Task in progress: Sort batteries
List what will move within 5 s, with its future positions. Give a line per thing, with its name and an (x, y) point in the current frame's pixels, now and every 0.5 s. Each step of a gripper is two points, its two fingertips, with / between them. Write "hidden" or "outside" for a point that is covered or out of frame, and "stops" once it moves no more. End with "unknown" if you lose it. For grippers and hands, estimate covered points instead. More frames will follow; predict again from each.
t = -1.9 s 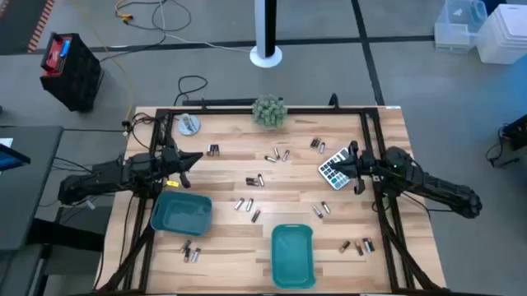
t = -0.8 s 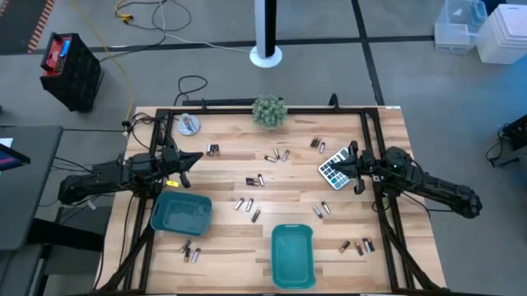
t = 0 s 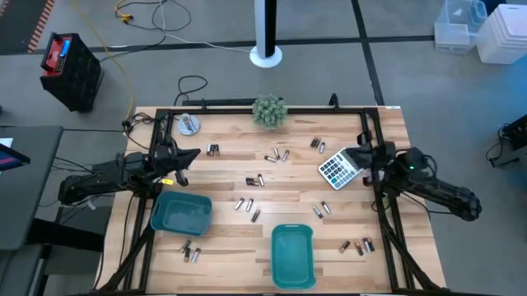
silver battery: (325, 207) (325, 207) (325, 207) (325, 207) (325, 207) (324, 209) (323, 210) (326, 205) (324, 199) (306, 216) (296, 234)
robot's left gripper: (201, 150)/(201, 150) (205, 159)/(205, 159) (208, 155)/(208, 155) (213, 156)/(213, 156) stops
robot's right gripper: (346, 150)/(346, 149) (341, 154)/(340, 153) (312, 190)/(311, 188) (318, 206)/(319, 196) (327, 209)/(331, 199) (325, 212)/(329, 203) (326, 212)/(327, 209) (327, 209)/(328, 207) (324, 201)/(325, 199) (305, 217)/(305, 214) (297, 240)/(297, 237)

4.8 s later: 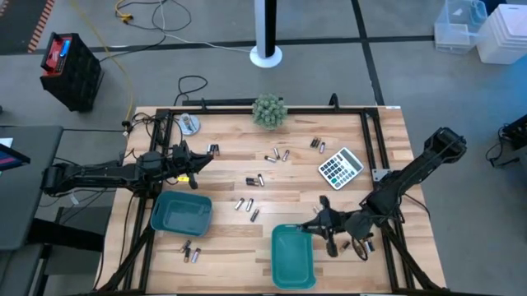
silver battery: (295, 226) (297, 245) (298, 258) (297, 263) (296, 268) stops
robot's left gripper: (214, 157)/(214, 157) (214, 156)/(214, 158) (213, 154)/(213, 156) (209, 146)/(215, 152) (225, 142)/(230, 148) (226, 143)/(232, 148) (217, 147)/(223, 152) (217, 148)/(223, 152) (219, 149)/(226, 154) (239, 155)/(243, 162) (250, 172)/(251, 180)
robot's right gripper: (302, 231)/(301, 228) (296, 249)/(296, 244) (294, 252)/(293, 238) (293, 216)/(294, 203) (305, 179)/(308, 167) (311, 173)/(314, 161) (310, 172)/(314, 160) (310, 168)/(314, 157) stops

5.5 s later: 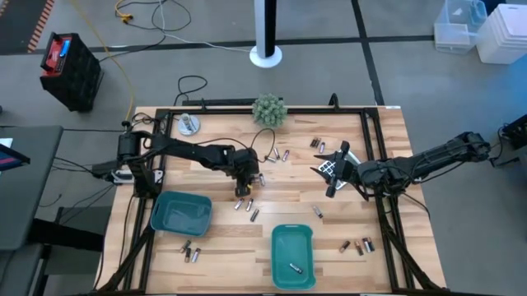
silver battery: (262, 179) (267, 178) (272, 177) (277, 176) (282, 175) (287, 173) (292, 172) (298, 171) (302, 170) (307, 168) (312, 167)
robot's left gripper: (251, 175)/(252, 183) (252, 175)/(253, 183) (253, 175)/(254, 183) (254, 173)/(255, 181) (252, 181)/(252, 189) (252, 178)/(253, 186) (253, 176)/(254, 183) (255, 178)/(255, 180) (258, 176)/(258, 178) (237, 183)/(236, 185) (196, 206)/(196, 208)

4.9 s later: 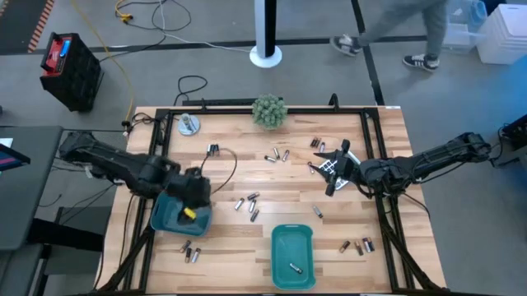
robot's left gripper: (205, 203)/(204, 205) (182, 208)/(183, 212) (183, 200)/(186, 211) (205, 189)/(209, 201) (214, 192)/(218, 202) stops
robot's right gripper: (310, 165)/(314, 153) (310, 165)/(314, 153) (311, 164)/(316, 153) (314, 162)/(320, 153) (311, 164)/(318, 156) (313, 165)/(320, 158) (310, 168)/(317, 161) (316, 172)/(321, 162) (316, 176)/(321, 165) (314, 174)/(318, 164) (315, 172)/(317, 168)

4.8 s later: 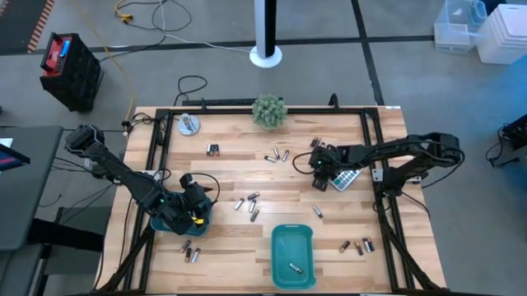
silver battery: hidden hidden (309, 165) (305, 193) (301, 220) (291, 239) (288, 272) (296, 268) stops
robot's left gripper: (214, 190)/(218, 201) (214, 190)/(218, 201) (214, 190)/(218, 201) (215, 187)/(220, 197) (216, 182)/(221, 192) (216, 179)/(222, 189) (218, 174)/(224, 182) (219, 159)/(225, 165) (229, 171)/(233, 178) (241, 192)/(244, 201) (240, 198)/(243, 207)
robot's right gripper: (314, 174)/(317, 166) (315, 171)/(316, 169) (309, 171)/(310, 169) (299, 179)/(299, 177) (304, 224)/(303, 221) (301, 244)/(298, 235) (297, 237)/(293, 223) (294, 197)/(293, 183) (301, 174)/(303, 162) stops

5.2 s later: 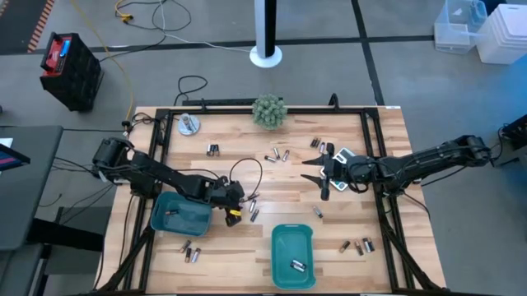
silver battery: (239, 204) hidden hidden hidden (260, 205) (278, 221) (289, 242) (299, 244) stops
robot's left gripper: (240, 199)/(243, 208) (239, 200)/(242, 207) (238, 201)/(238, 203) (239, 199)/(240, 200) (260, 201)/(260, 203) (280, 221)/(279, 223) (285, 240)/(283, 244) (285, 235)/(280, 244) (276, 217)/(273, 226) (258, 193)/(258, 201) (247, 176)/(249, 183)
robot's right gripper: (301, 175)/(303, 163) (301, 174)/(303, 162) (301, 174)/(303, 162) (301, 174)/(303, 162) (299, 170)/(302, 158) (304, 165)/(306, 152) (314, 169)/(316, 155) (314, 173)/(315, 159) (312, 172)/(314, 160) (322, 190)/(324, 180) (320, 210)/(323, 200)

